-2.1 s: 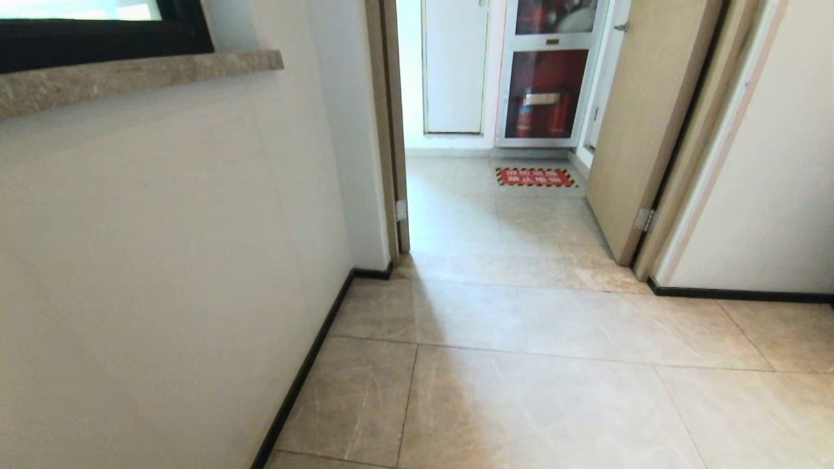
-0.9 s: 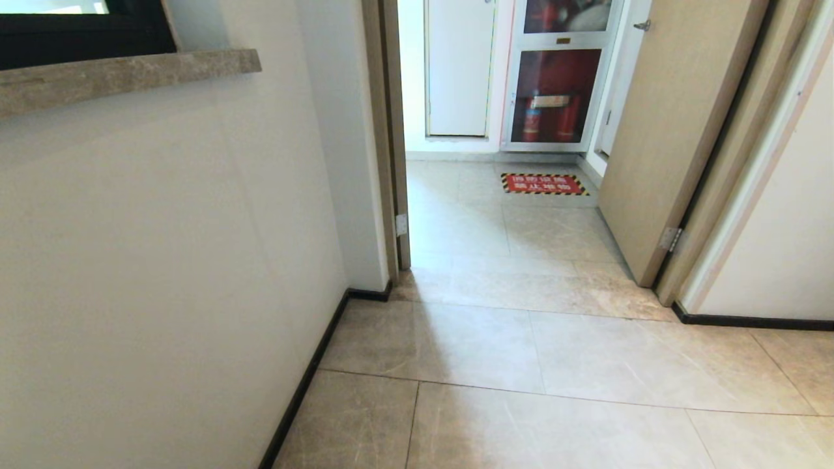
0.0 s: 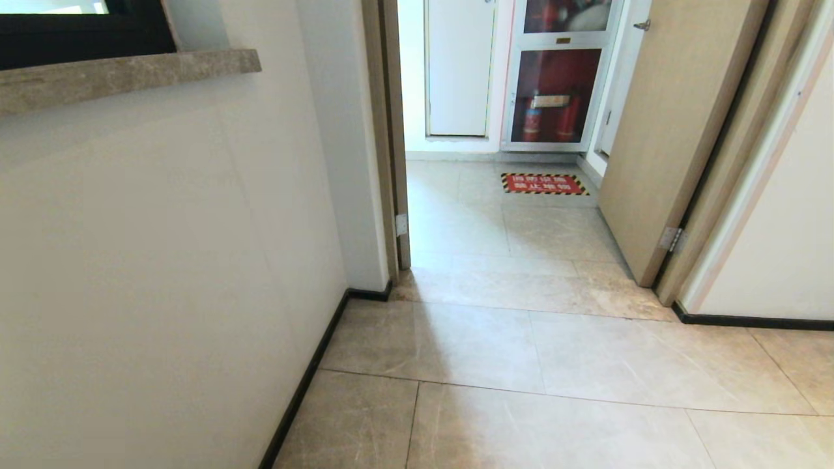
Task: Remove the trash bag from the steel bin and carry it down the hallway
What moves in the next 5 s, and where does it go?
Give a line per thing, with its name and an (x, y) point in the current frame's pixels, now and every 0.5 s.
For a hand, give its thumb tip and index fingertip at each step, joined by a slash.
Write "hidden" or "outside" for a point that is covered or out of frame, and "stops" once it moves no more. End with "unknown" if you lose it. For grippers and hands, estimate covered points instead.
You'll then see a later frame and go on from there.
passerby's hand: outside outside outside outside outside outside (698, 113)/(701, 124) outside outside (4, 120)/(8, 129) outside

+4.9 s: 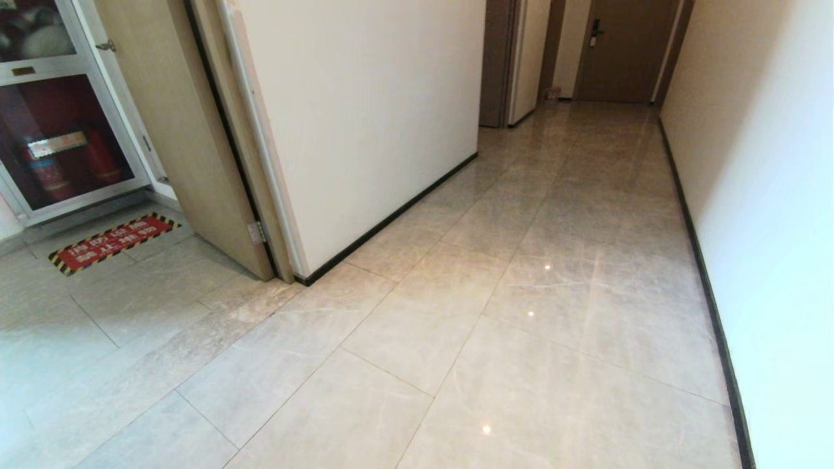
white plastic trash bag with green print: hidden hidden hidden (684, 465) (697, 461) (704, 451) (744, 400) (749, 344) (690, 353) (667, 372) (643, 373)
robot's right gripper: outside outside outside outside outside outside outside outside (752, 311) (715, 338) (704, 338)

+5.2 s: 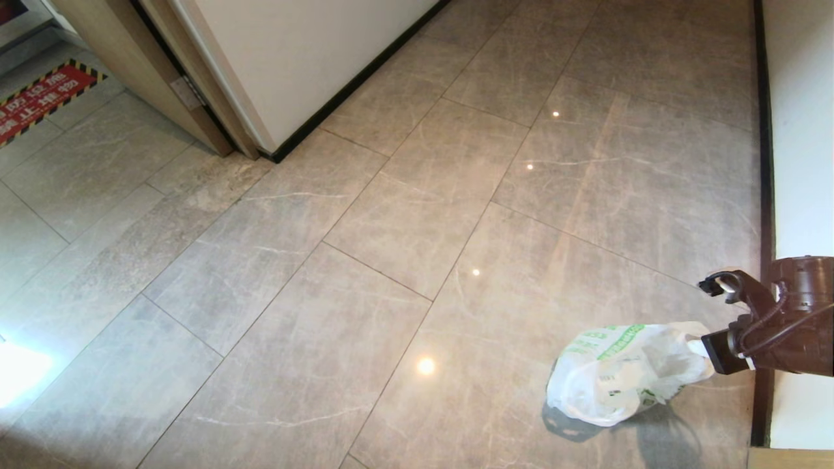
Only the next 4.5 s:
white plastic trash bag with green print: (627, 373) (625, 369) (625, 369) (625, 369) (625, 369) (625, 369) (622, 375) (616, 389) (612, 404) (609, 419)
robot's right gripper: (711, 340) (753, 340) (830, 390) outside outside stops

